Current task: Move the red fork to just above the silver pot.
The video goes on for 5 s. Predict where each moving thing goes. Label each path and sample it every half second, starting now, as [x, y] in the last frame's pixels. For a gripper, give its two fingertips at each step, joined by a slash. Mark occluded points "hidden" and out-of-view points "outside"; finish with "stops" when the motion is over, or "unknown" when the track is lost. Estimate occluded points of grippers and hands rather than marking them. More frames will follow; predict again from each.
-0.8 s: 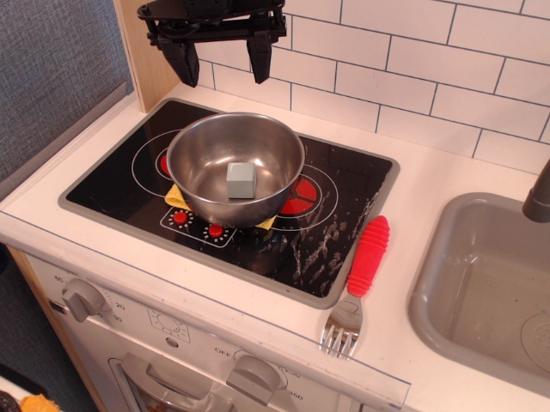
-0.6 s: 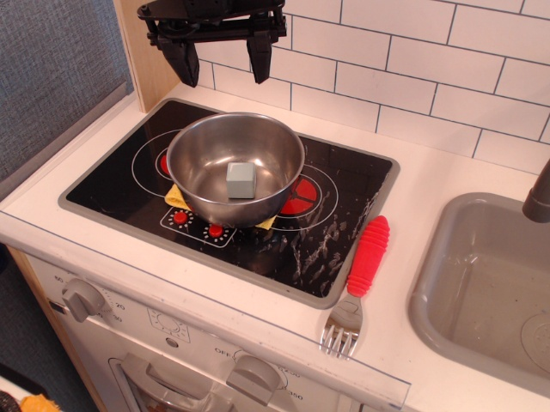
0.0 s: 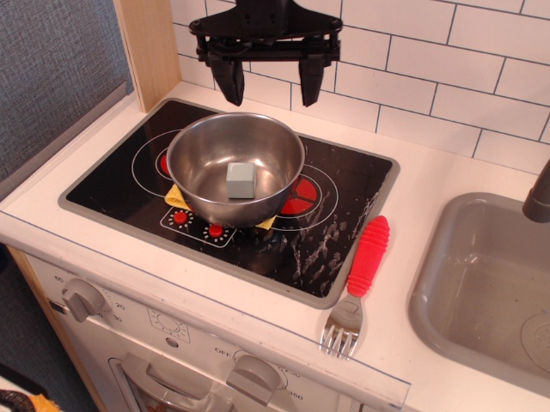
red-handled fork: [357, 285] [357, 285] [357, 285] [355, 282] [357, 287] [357, 280] [354, 218] [352, 174] [343, 143] [325, 140] [307, 155]
black robot gripper: [237, 105]/[308, 106] [312, 148]/[383, 153] [347, 202]/[417, 215] [366, 237]/[422, 252] [370, 244]/[413, 255] [367, 234]/[401, 240] [347, 171]/[381, 171] [328, 131]/[359, 125] [303, 106]/[328, 93] [278, 109]/[301, 94] [260, 128]/[284, 114]

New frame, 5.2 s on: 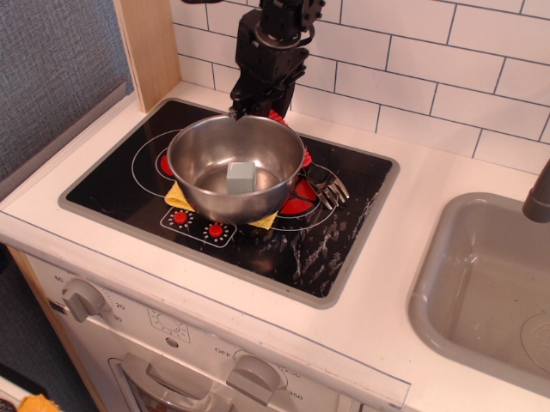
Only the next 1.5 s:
silver pot: [236, 167] [233, 174] [229, 181] [226, 188]
small grey cube: [241, 179] [238, 185] [235, 191] [233, 197]
black robot gripper: [257, 134]/[280, 120] [250, 125]/[278, 107] [242, 116]/[276, 94] [235, 107]/[274, 82]

